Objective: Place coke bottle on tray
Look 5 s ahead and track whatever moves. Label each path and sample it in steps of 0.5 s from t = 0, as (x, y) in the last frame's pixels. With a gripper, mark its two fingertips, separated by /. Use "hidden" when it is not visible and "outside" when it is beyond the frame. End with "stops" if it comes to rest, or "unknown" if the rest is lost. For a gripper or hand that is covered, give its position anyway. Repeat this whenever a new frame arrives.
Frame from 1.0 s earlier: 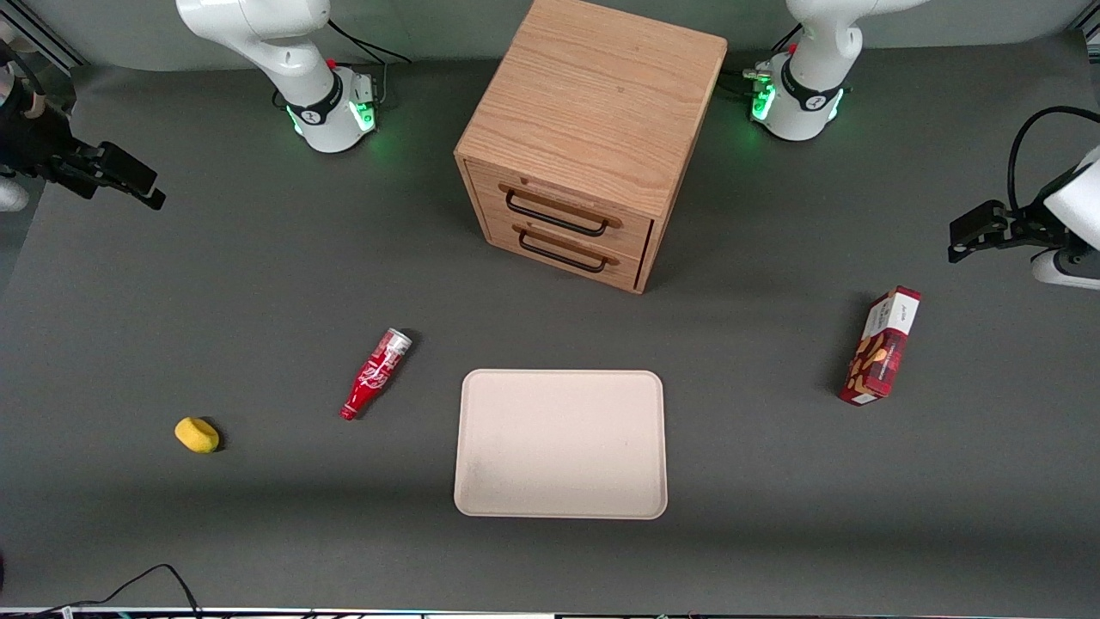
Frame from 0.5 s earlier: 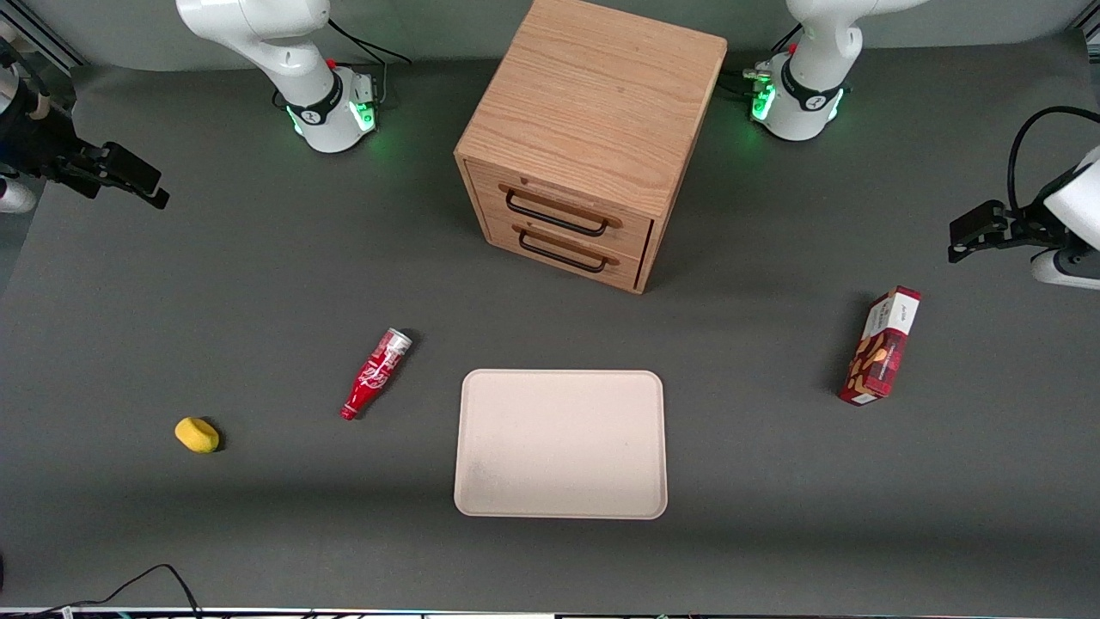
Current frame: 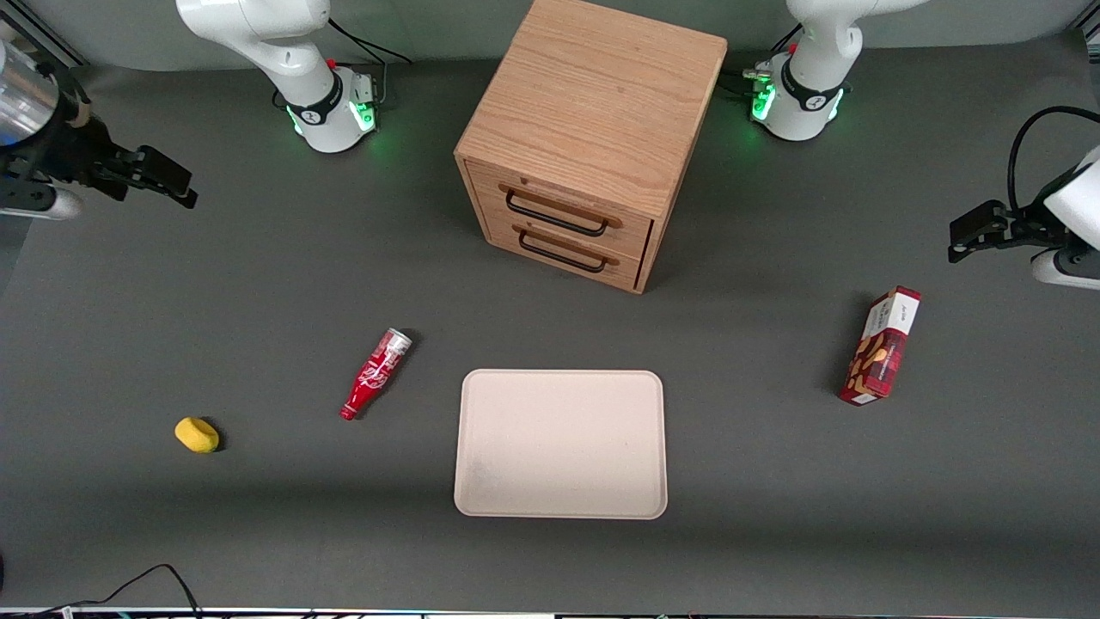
red coke bottle: (376, 371) (376, 371) (376, 371) (376, 371) (376, 371) (376, 372) (353, 370) (295, 360) (349, 354) (419, 389) (462, 429)
gripper: (131, 197)/(195, 203) (244, 274)/(297, 292) (335, 344)/(374, 371) (359, 366)/(394, 392) (361, 362)/(395, 386) (369, 366)/(389, 380) (360, 372)/(381, 385) (282, 356)/(312, 365) (304, 334)/(340, 333) (419, 398)/(449, 400) (453, 428)/(480, 429)

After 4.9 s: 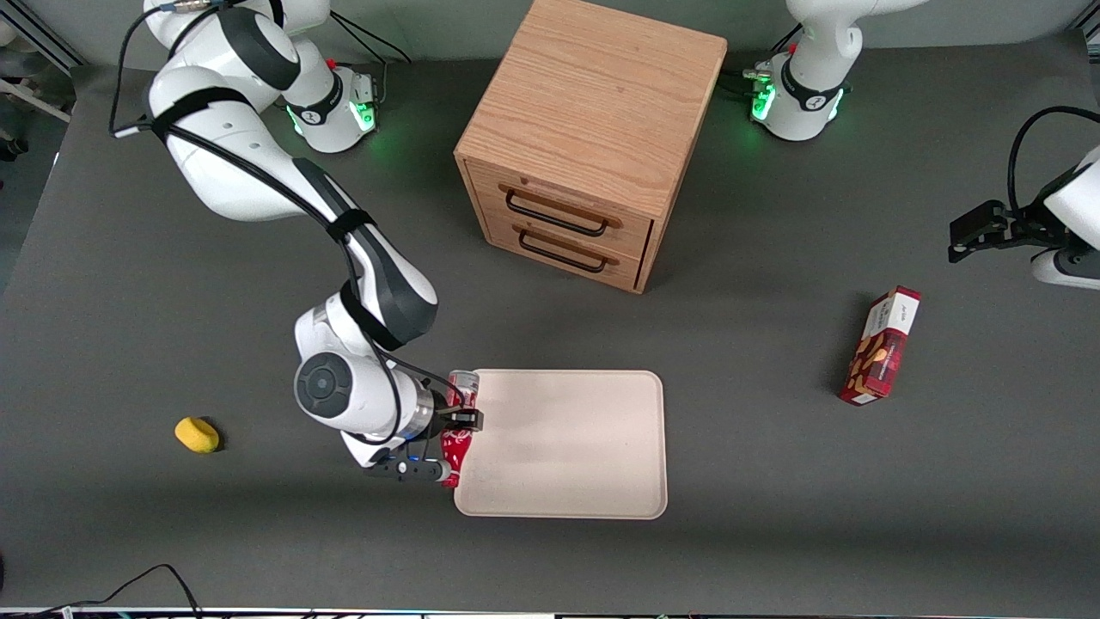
red coke bottle: (459, 426) (468, 436) (475, 437) (481, 437) (486, 437) stops
gripper: (449, 425)/(476, 426) (459, 437)/(485, 437) (466, 437)/(493, 437) (460, 438)/(500, 438) (456, 439)/(501, 439) (456, 440)/(501, 440) (457, 442)/(502, 441) (457, 442)/(502, 442) (424, 448)/(474, 448) (252, 345)/(316, 357) (105, 192)/(165, 214)

